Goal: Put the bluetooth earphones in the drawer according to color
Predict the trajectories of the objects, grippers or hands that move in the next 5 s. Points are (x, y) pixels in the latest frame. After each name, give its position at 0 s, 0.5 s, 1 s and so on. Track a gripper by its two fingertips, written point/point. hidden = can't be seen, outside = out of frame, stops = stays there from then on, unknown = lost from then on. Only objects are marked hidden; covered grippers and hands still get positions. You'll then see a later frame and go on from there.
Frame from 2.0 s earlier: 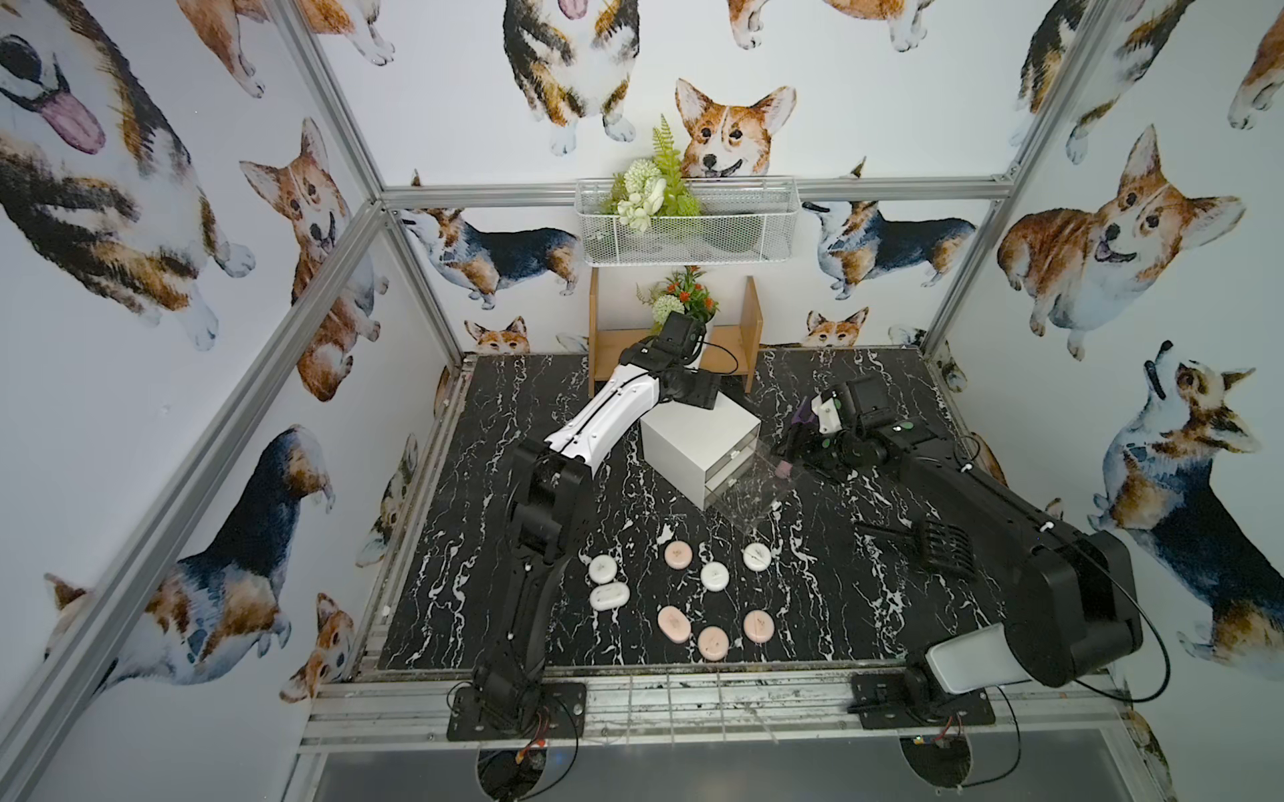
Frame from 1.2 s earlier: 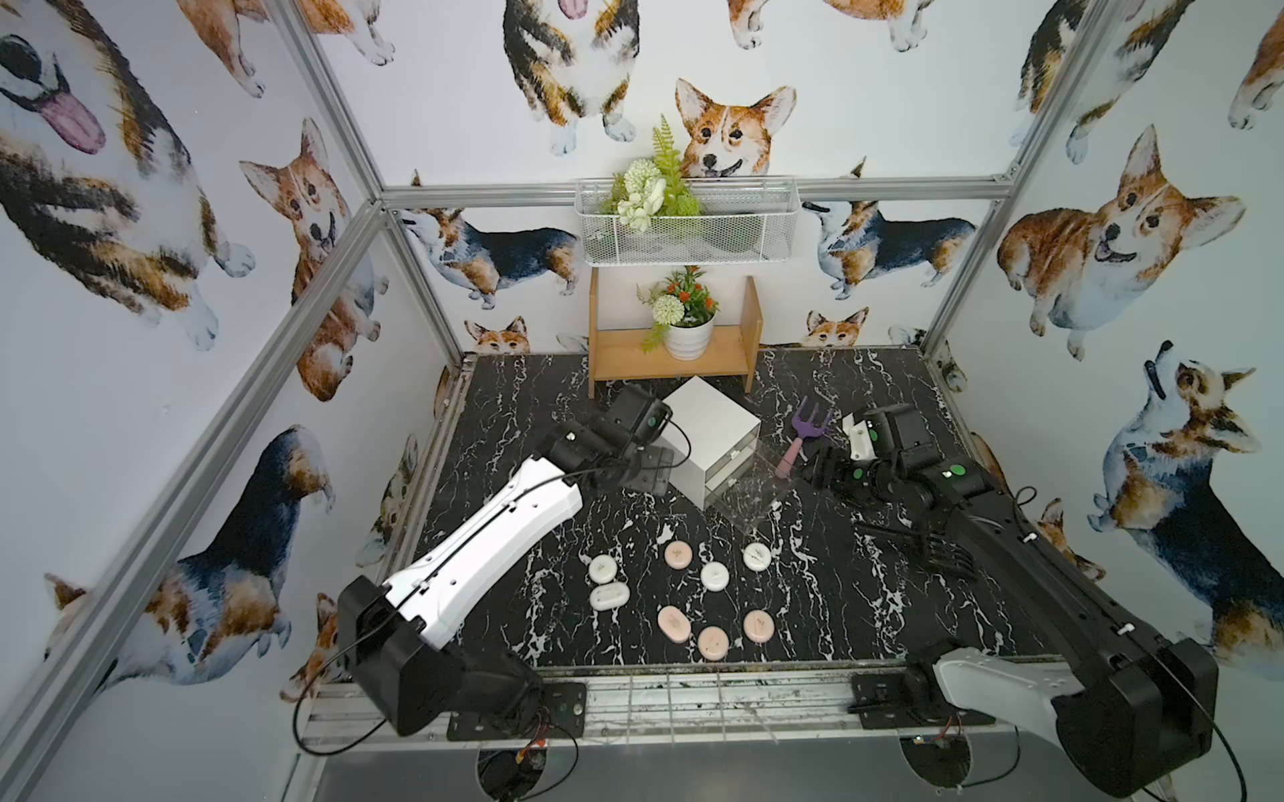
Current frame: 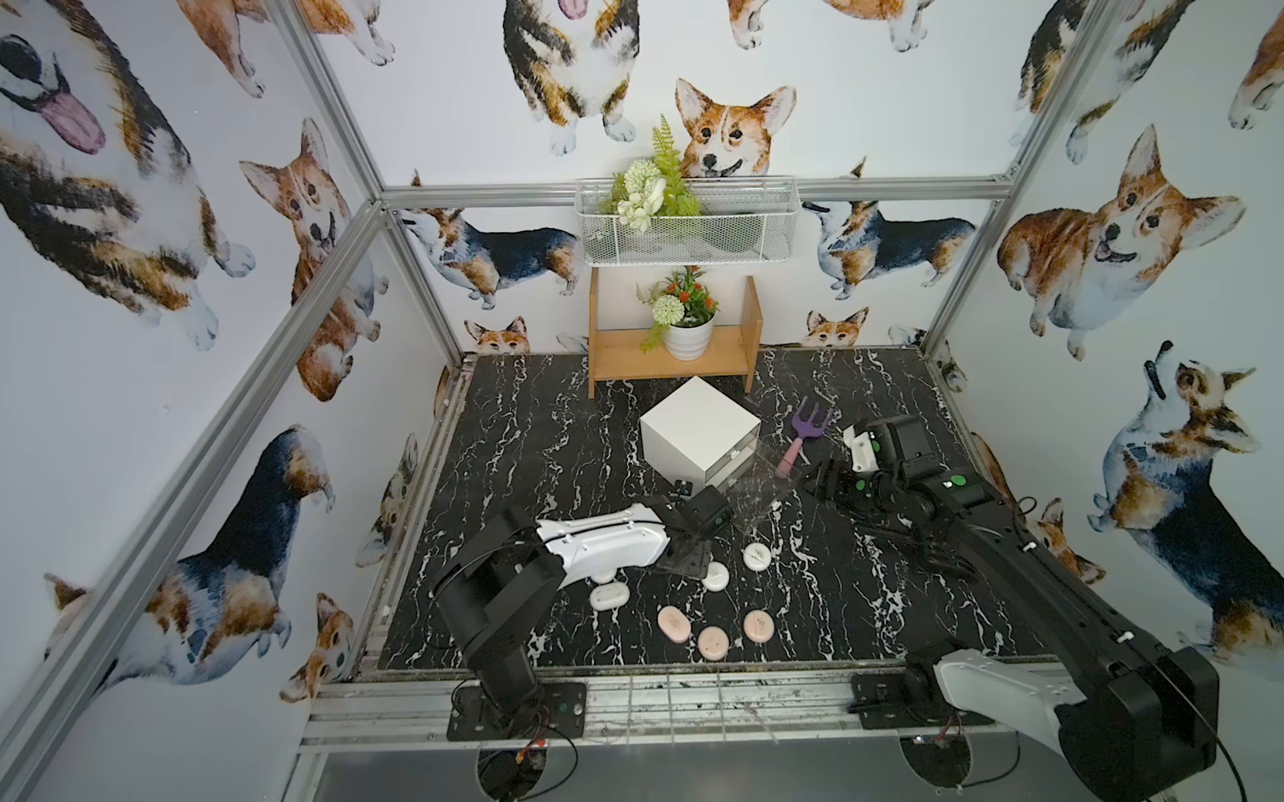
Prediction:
left gripper: (684, 569)/(672, 545) (686, 565)/(670, 543) (736, 533)/(721, 515) (769, 493)/(753, 475) (765, 476)/(748, 457) (777, 475)/(757, 453) (768, 488)/(750, 464) (691, 546)/(687, 521) (655, 568)/(654, 542) (646, 571)/(646, 545) (644, 571)/(644, 545)
right gripper: (813, 495)/(809, 479) (809, 495)/(805, 479) (817, 494)/(813, 478) (824, 490)/(820, 474) (826, 489)/(822, 473) (824, 489)/(820, 473) (813, 505)/(810, 487) (774, 580)/(771, 555) (757, 630)/(754, 601) (756, 637)/(754, 609) (756, 606)/(755, 580)

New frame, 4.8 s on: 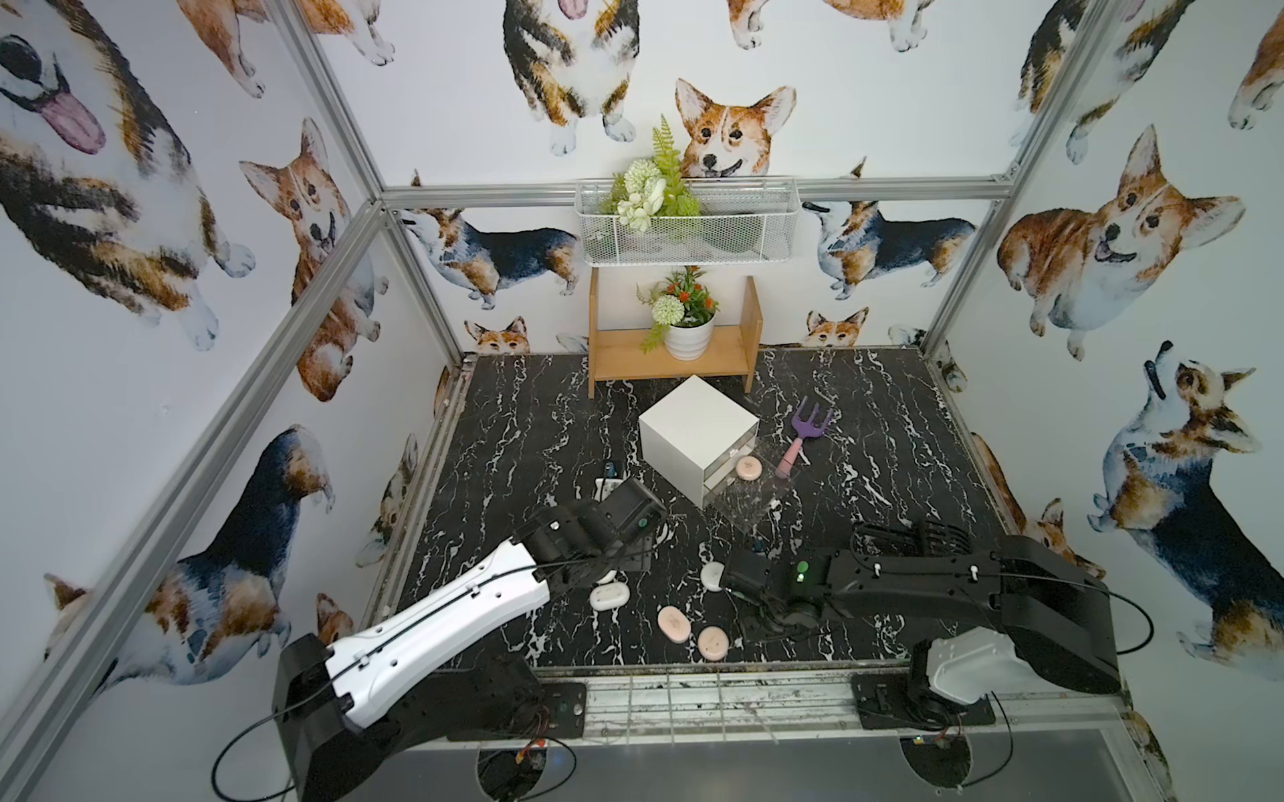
round pink earphone case: hidden hidden (752, 489) (740, 493) (728, 493) stops
left gripper: (644, 571)/(644, 545) (644, 571)/(644, 545) (644, 569)/(644, 543) (644, 571)/(644, 545) (642, 573)/(642, 547) (650, 589)/(649, 563) (676, 628)/(671, 600) (681, 642)/(675, 613) (677, 640)/(672, 610) (676, 636)/(672, 608) (692, 620)/(686, 595)
right gripper: (758, 634)/(756, 608) (752, 565)/(752, 539) (746, 497)/(750, 475) (732, 499)/(742, 479) (720, 497)/(732, 481) (728, 487)/(748, 479) (773, 480)/(777, 462) (792, 478)/(790, 456) stops

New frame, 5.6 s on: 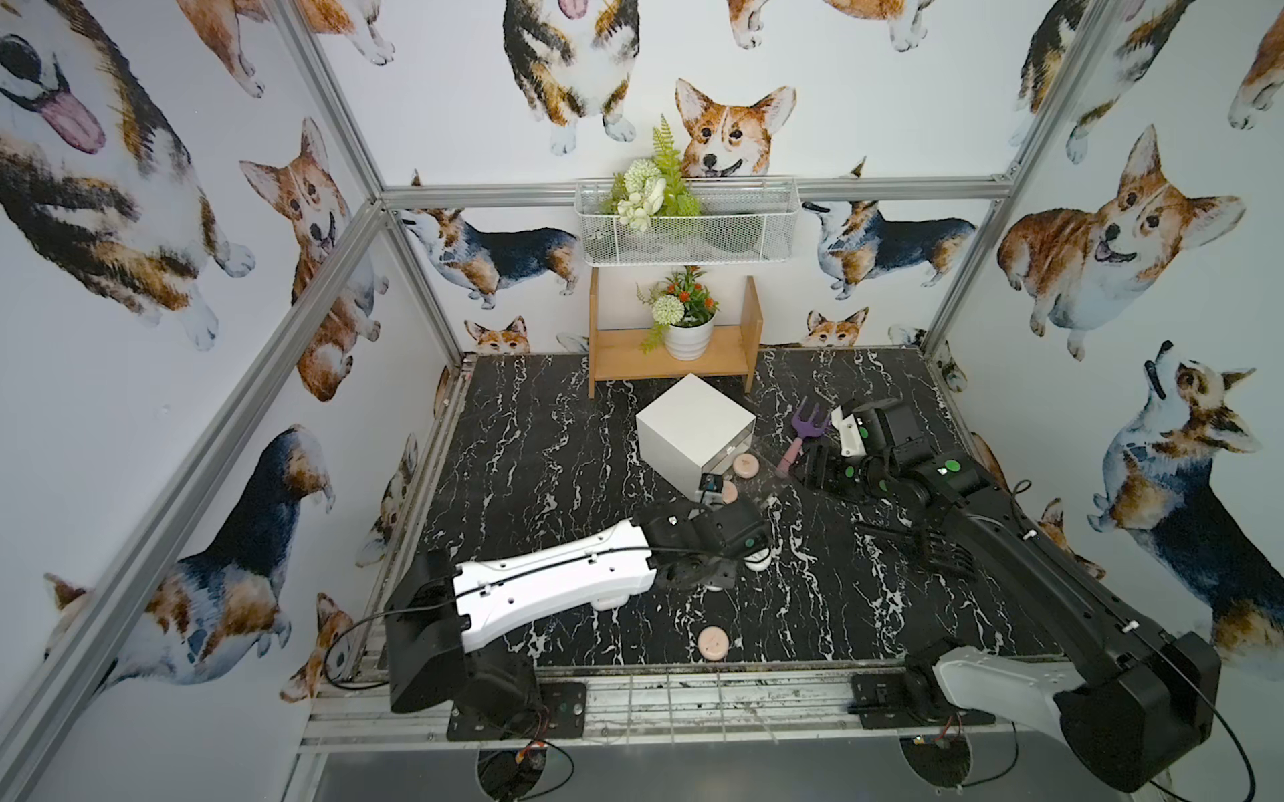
left gripper: (726, 589)/(718, 567) (795, 499)/(780, 481) (781, 493)/(767, 475) (768, 487)/(754, 469) (778, 485)/(760, 466) (735, 488)/(723, 466) (654, 508)/(651, 483) (603, 533)/(601, 507) (595, 541)/(593, 515) stops
right gripper: (802, 487)/(800, 465) (843, 497)/(837, 475) (843, 498)/(837, 476) (843, 499)/(837, 477) (843, 499)/(837, 477) (810, 533)/(807, 509) (761, 596)/(758, 569) (724, 646)/(720, 616) (705, 660)/(701, 630) (708, 659)/(707, 630) (708, 643)/(708, 618)

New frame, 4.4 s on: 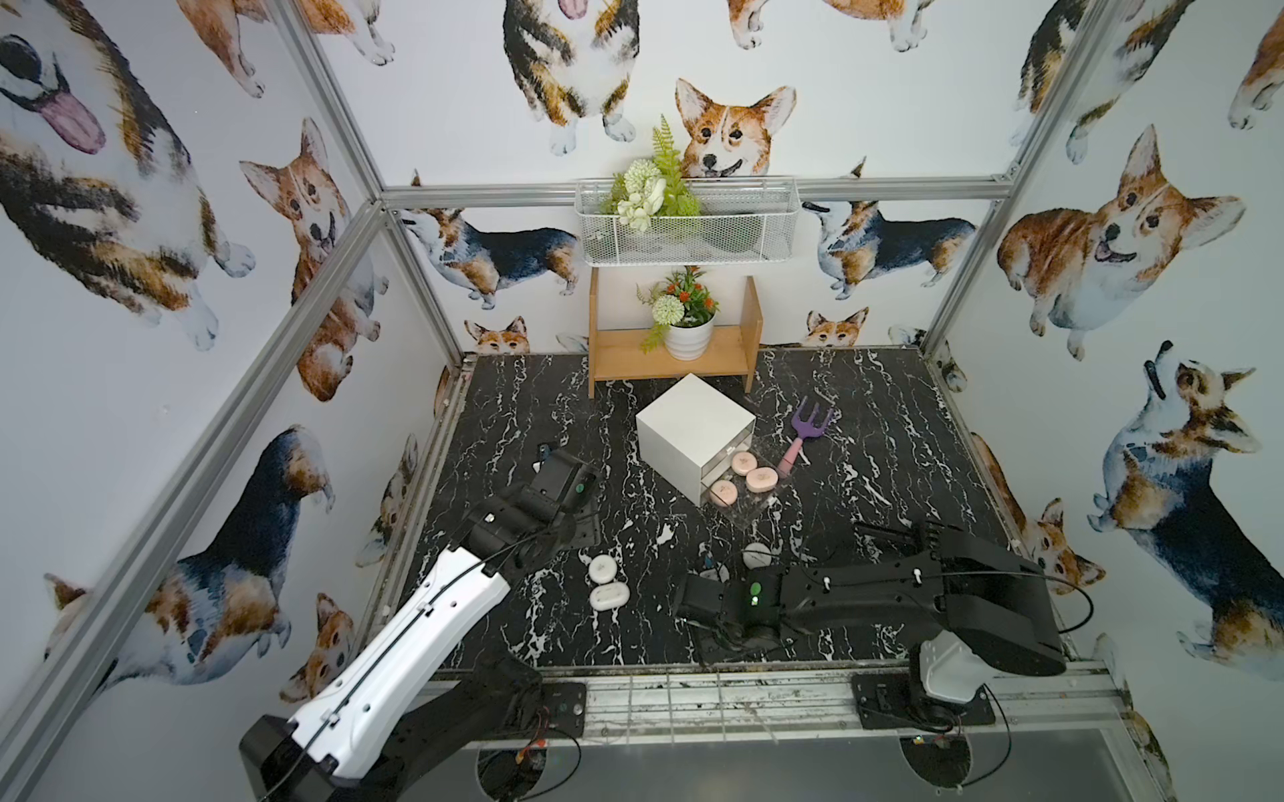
left gripper: (594, 547)/(592, 521) (594, 549)/(592, 523) (594, 551)/(592, 525) (596, 551)/(594, 525) (596, 551)/(594, 525) (598, 551)/(596, 525) (600, 545)/(598, 519) (643, 453)/(645, 429) (687, 410)/(691, 395) (693, 407)/(696, 395) (698, 403)/(700, 393)
right gripper: (708, 660)/(706, 630) (708, 658)/(708, 632) (706, 585)/(708, 561) (754, 489)/(754, 467) (742, 499)/(746, 475) (738, 503)/(744, 481) (738, 501)/(734, 473) (813, 500)/(809, 480) (799, 526)/(795, 515) (790, 520)/(787, 512) (777, 510)/(776, 502)

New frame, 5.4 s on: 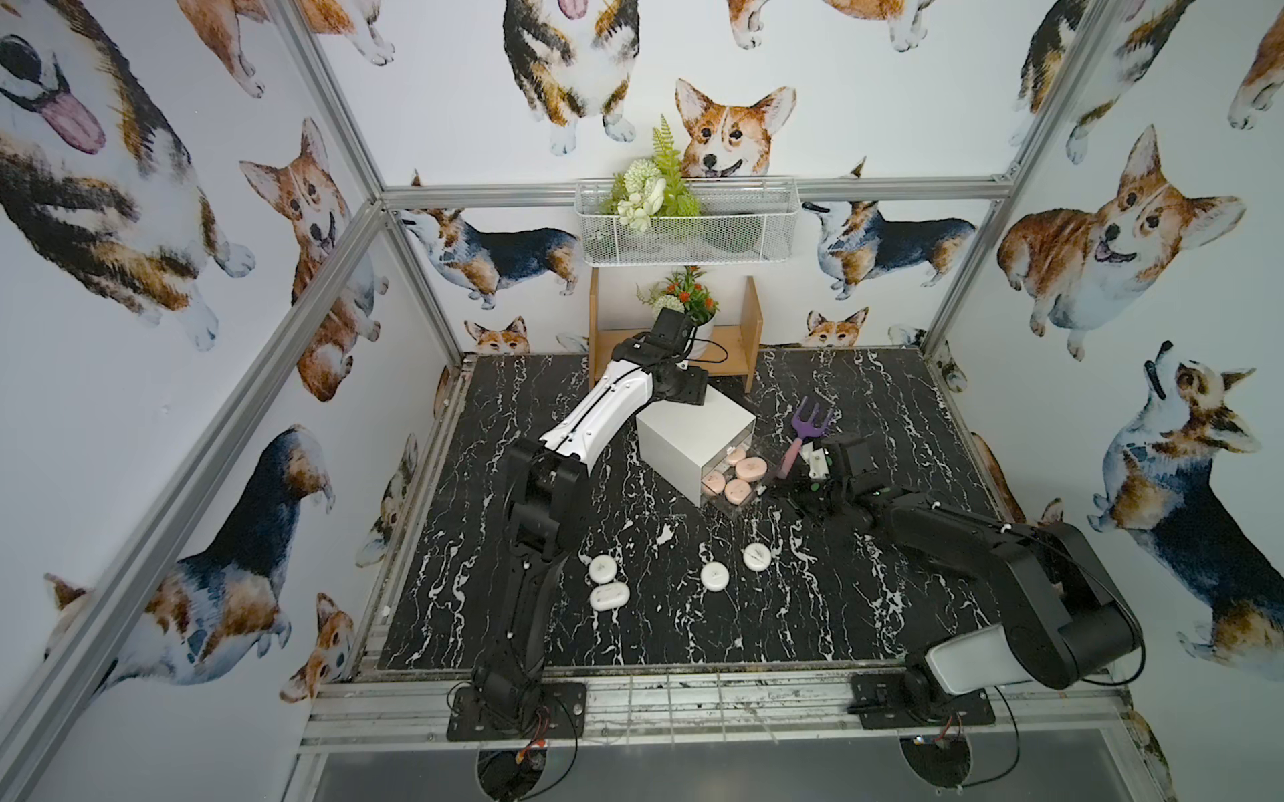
oval pink earphone case: (750, 469) (732, 455) stops
round pink earphone case: (736, 489) (716, 475) stops
clear plastic drawer: (732, 475) (708, 453) stops
right gripper: (766, 495)/(764, 487) (736, 479)/(734, 473) (732, 479)/(730, 473) (748, 481)/(748, 475) (726, 463)/(726, 457) (744, 495)/(744, 489) (736, 493)/(736, 487) stops

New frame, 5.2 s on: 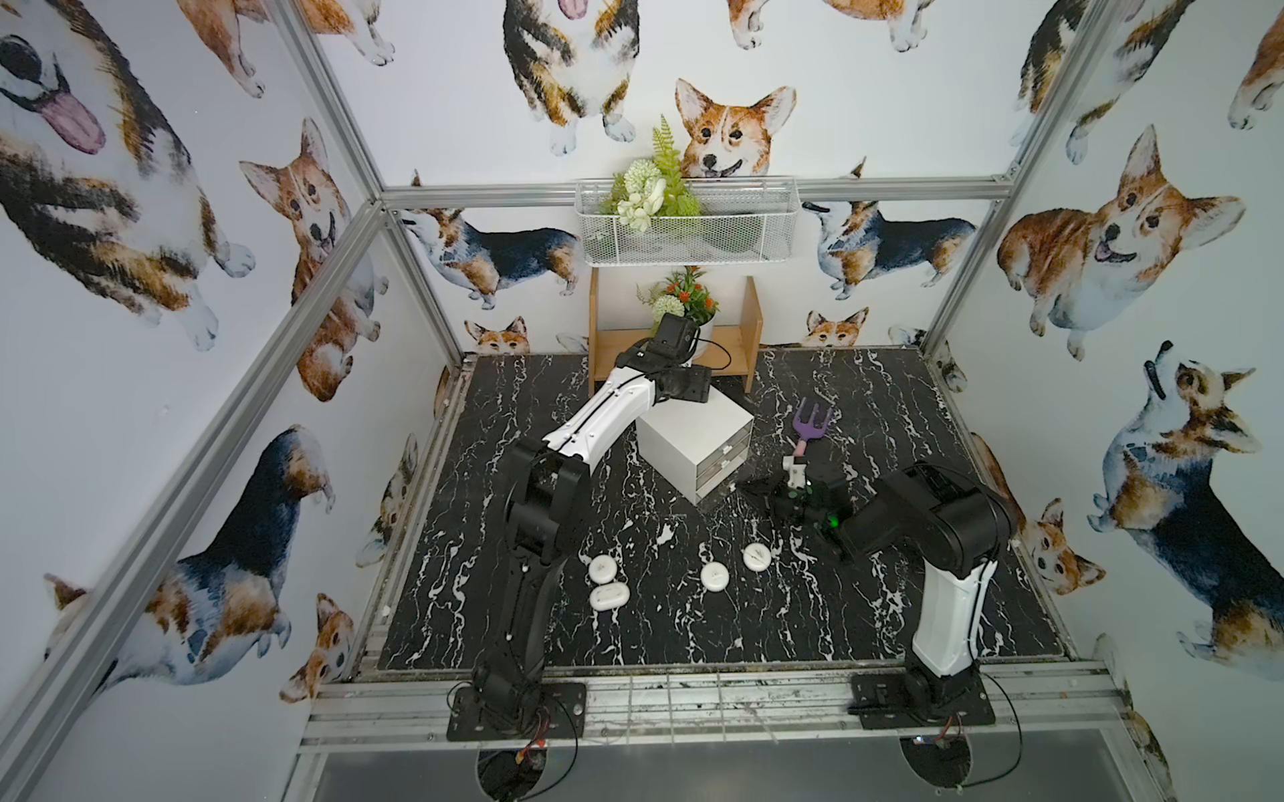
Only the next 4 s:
right gripper: (736, 489)/(736, 483) (744, 499)/(745, 492) (752, 509)/(753, 502) (754, 509)/(756, 501) (749, 494)/(750, 486) (749, 481)/(749, 472) (758, 479)/(758, 468) (761, 501)/(761, 486) (766, 511)/(766, 493)

